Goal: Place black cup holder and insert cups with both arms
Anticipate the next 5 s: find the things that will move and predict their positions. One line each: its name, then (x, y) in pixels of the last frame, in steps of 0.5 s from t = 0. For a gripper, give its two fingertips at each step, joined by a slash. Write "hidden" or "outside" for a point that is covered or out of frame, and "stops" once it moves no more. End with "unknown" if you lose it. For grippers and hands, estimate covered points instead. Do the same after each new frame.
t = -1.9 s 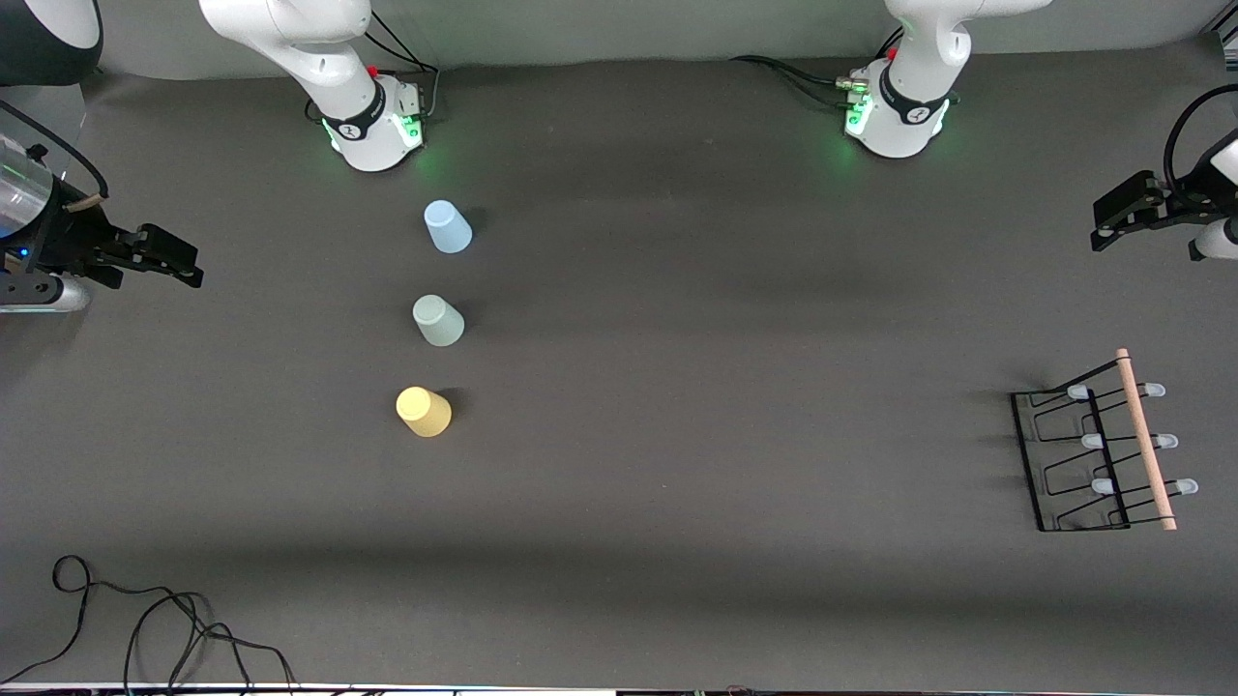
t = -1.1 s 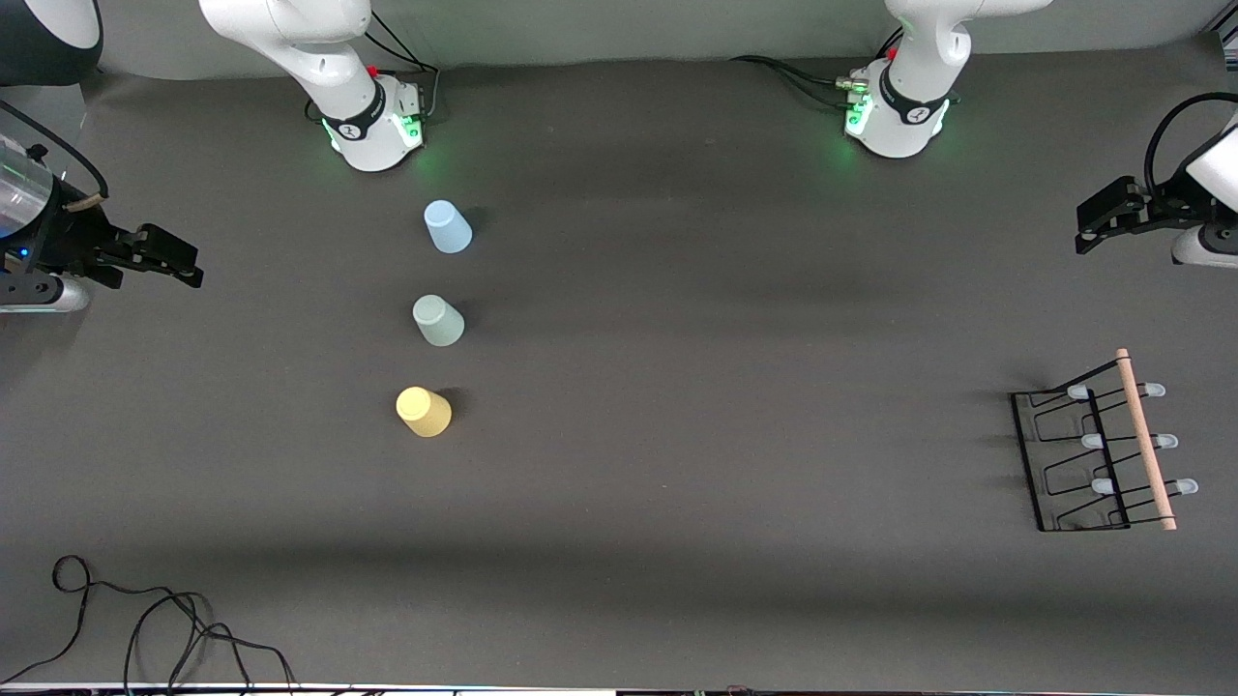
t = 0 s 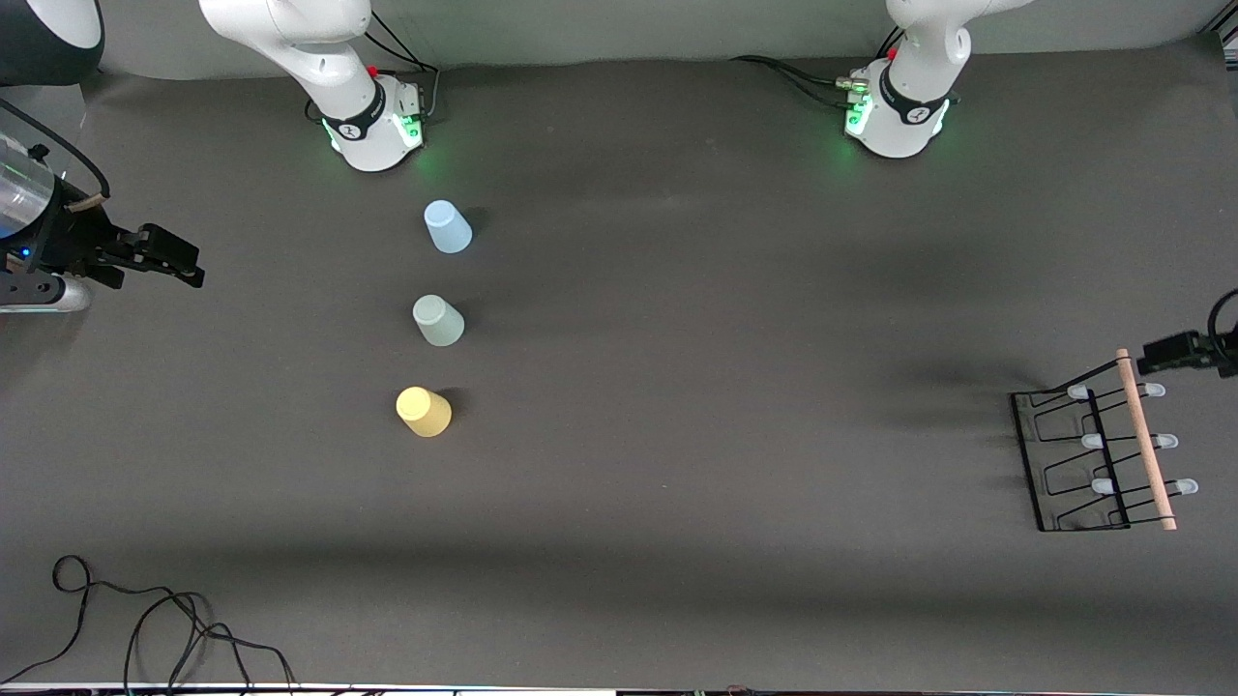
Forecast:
black wire cup holder with wooden handle: (1099, 449) (1099, 449) (1099, 449) (1099, 450) (1103, 429) (1003, 413) (844, 369) (715, 350) (694, 351) (682, 350) (675, 347)
robot's left gripper: (1145, 365)/(1221, 367) (1115, 425)/(1175, 427) (1121, 435)/(1168, 435) (1136, 438)/(1147, 438) (1139, 421)/(1149, 421) (1044, 402)/(1055, 403) (860, 361)/(871, 361) (719, 327)/(729, 326) (685, 324)/(695, 324) (668, 327)/(677, 327) (659, 329)/(688, 327)
robot's right gripper: (125, 282)/(199, 281) (125, 282)/(199, 281) (125, 282)/(199, 281) (125, 282)/(199, 281) (125, 282)/(199, 281) (125, 282)/(199, 281) (125, 281)/(199, 280) (140, 278)/(210, 279) (239, 282)/(304, 290) (331, 311)/(386, 322) (359, 310)/(408, 321)

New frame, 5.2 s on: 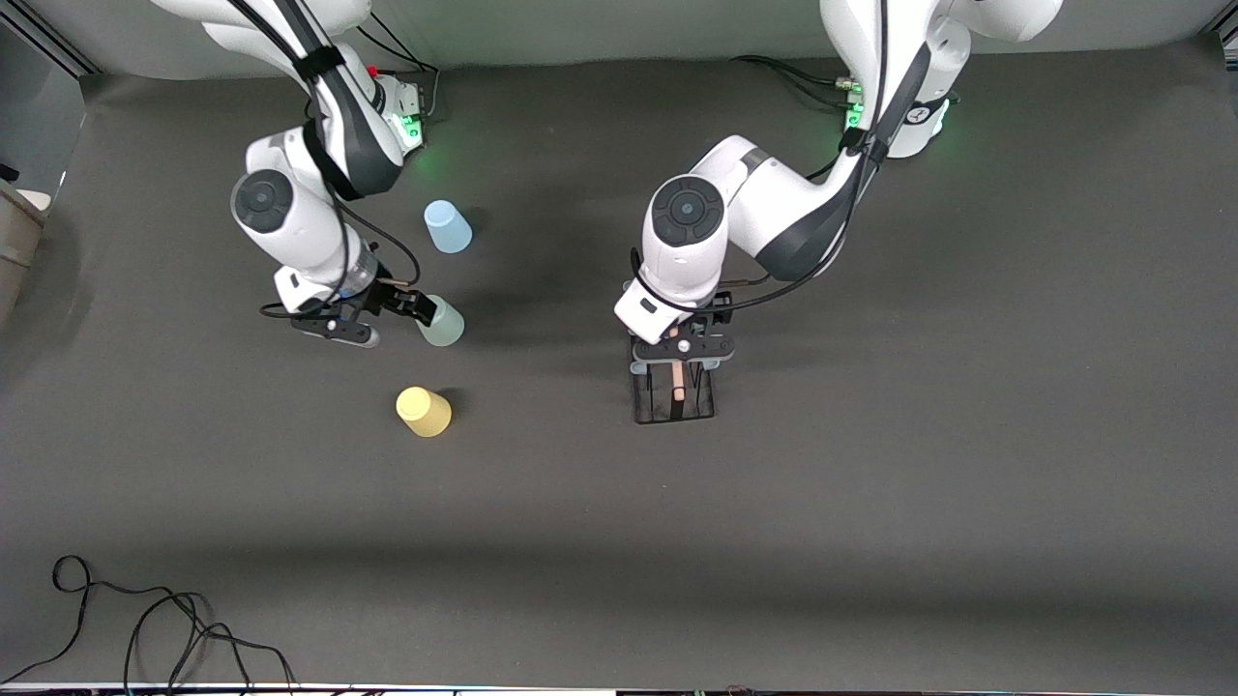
pale green cup: (439, 321) (440, 321) (443, 323) (452, 323) (505, 312) (582, 300) (624, 291) stops
robot's left gripper: (651, 332)/(701, 329) (733, 352)/(799, 344) (898, 350)/(973, 348) (1080, 316)/(1165, 325) (1101, 313)/(1192, 322) (1074, 317)/(1164, 330) (1070, 309)/(1158, 323) stops
robot's right gripper: (379, 311)/(426, 321) (408, 317)/(453, 326) (422, 321)/(454, 328) (424, 317)/(456, 325) (480, 302)/(515, 314) (566, 290)/(600, 306) (604, 275)/(638, 290) (614, 277)/(647, 292) (610, 281)/(653, 301) (552, 294)/(602, 313) (429, 355)/(485, 369)

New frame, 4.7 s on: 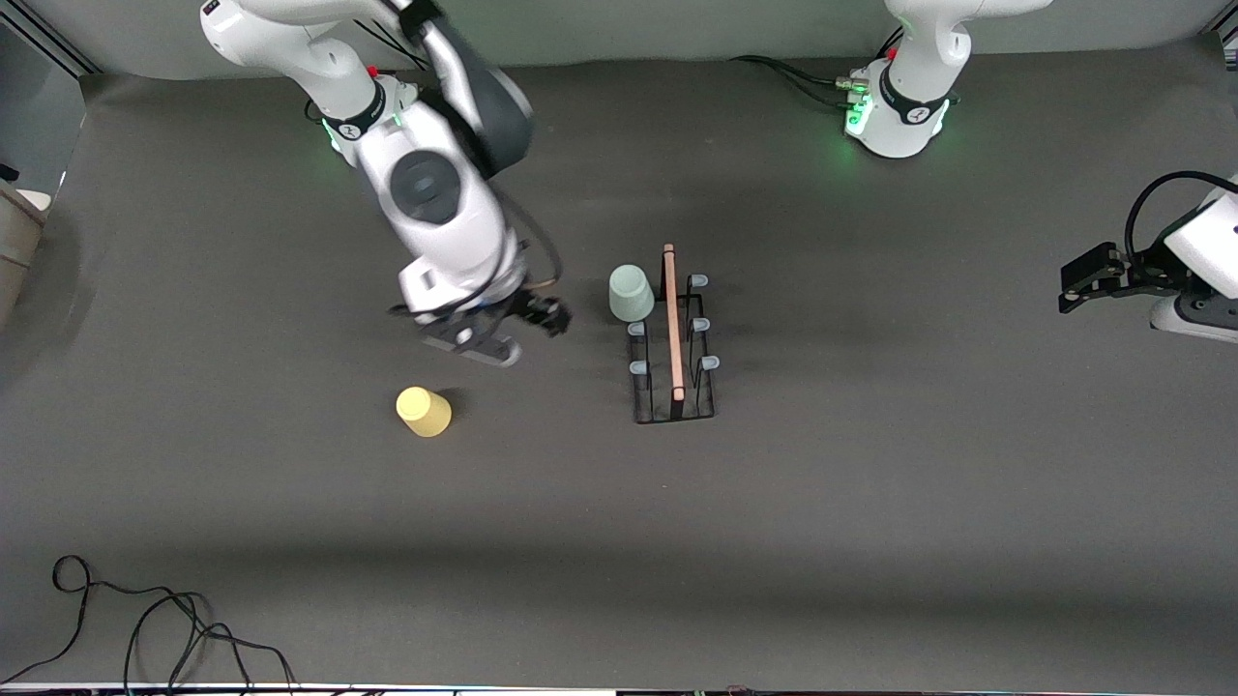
yellow cup: (424, 410) (424, 410) (424, 410) (424, 410) (421, 411) (426, 393) (496, 373) (587, 355) (625, 367) (632, 381) (637, 378)
robot's right gripper: (499, 314)/(553, 330) (395, 378)/(450, 390) (379, 403)/(430, 411) (385, 408)/(433, 416) (398, 411)/(432, 416) (400, 394)/(435, 400) (472, 362)/(508, 374) (570, 337)/(607, 354) (610, 361)/(644, 379) (612, 370)/(646, 388) (608, 369)/(654, 393)

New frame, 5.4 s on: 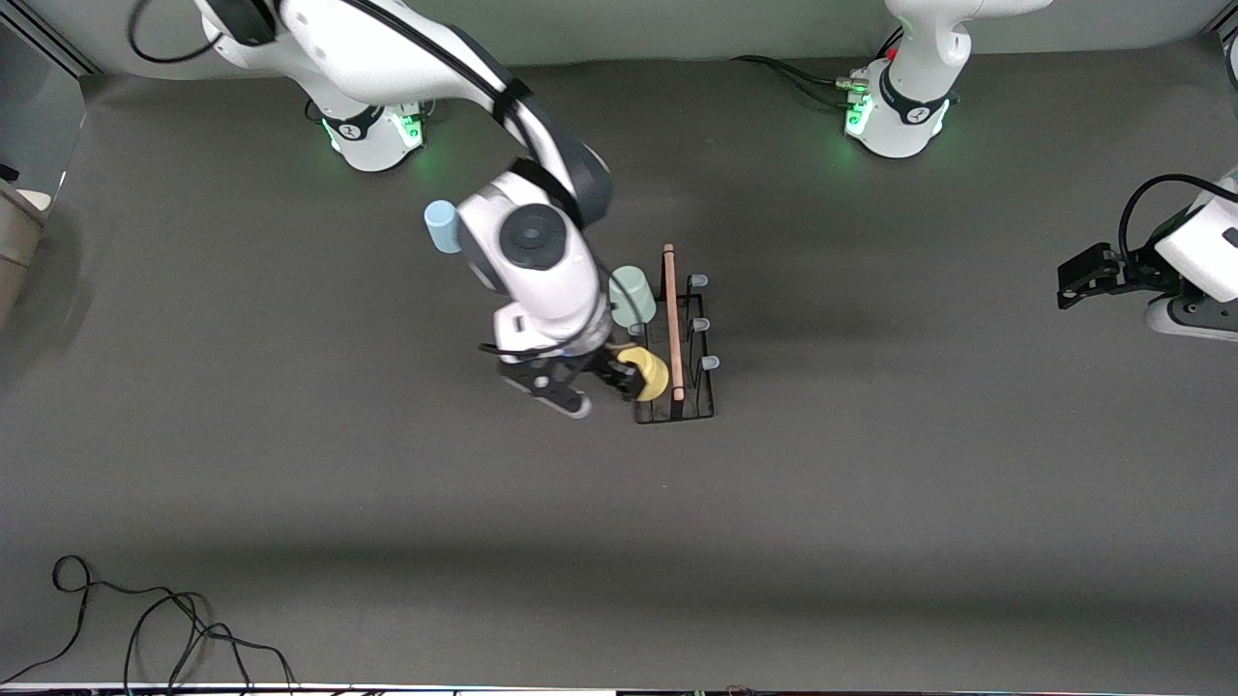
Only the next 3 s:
robot's right gripper: (573, 369)/(623, 395) (386, 325)/(450, 343) (206, 282)/(276, 288) (108, 272)/(175, 278) (123, 286)/(187, 292) (126, 284)/(194, 288) (133, 284)/(203, 287)

